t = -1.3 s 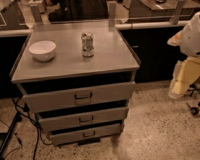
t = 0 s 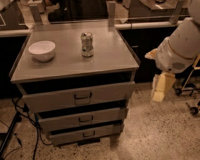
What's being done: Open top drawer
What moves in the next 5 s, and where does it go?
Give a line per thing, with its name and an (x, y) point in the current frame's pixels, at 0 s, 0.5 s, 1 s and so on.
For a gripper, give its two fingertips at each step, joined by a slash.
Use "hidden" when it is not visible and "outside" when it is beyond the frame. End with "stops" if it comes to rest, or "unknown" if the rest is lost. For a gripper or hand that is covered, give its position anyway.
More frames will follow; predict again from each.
robot gripper with yellow fingers: (156, 101)/(146, 56) (150, 105)/(139, 63) (143, 108)/(133, 69) (132, 109)/(124, 73) (126, 113)/(120, 77) (124, 112)/(118, 77) (121, 108)/(115, 75) (118, 108)/(113, 77) (117, 111)/(111, 80) (117, 114)/(111, 83) (119, 117)/(112, 85)

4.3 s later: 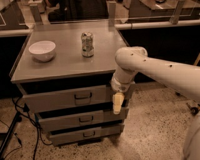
grey drawer with black handle: (80, 94) (80, 97) (80, 99) (80, 101) (80, 101) (80, 101) (80, 101) (80, 101) (80, 103) (80, 107) (81, 111)
robot gripper with yellow fingers: (116, 113)/(111, 82) (118, 116)/(112, 85) (120, 119)/(113, 87) (132, 126)/(124, 90) (135, 126)/(127, 88) (129, 122)/(122, 87) (122, 122)/(116, 89) (115, 122)/(110, 91) (114, 125)/(109, 94) (116, 130)/(110, 97) (119, 137)/(112, 101)

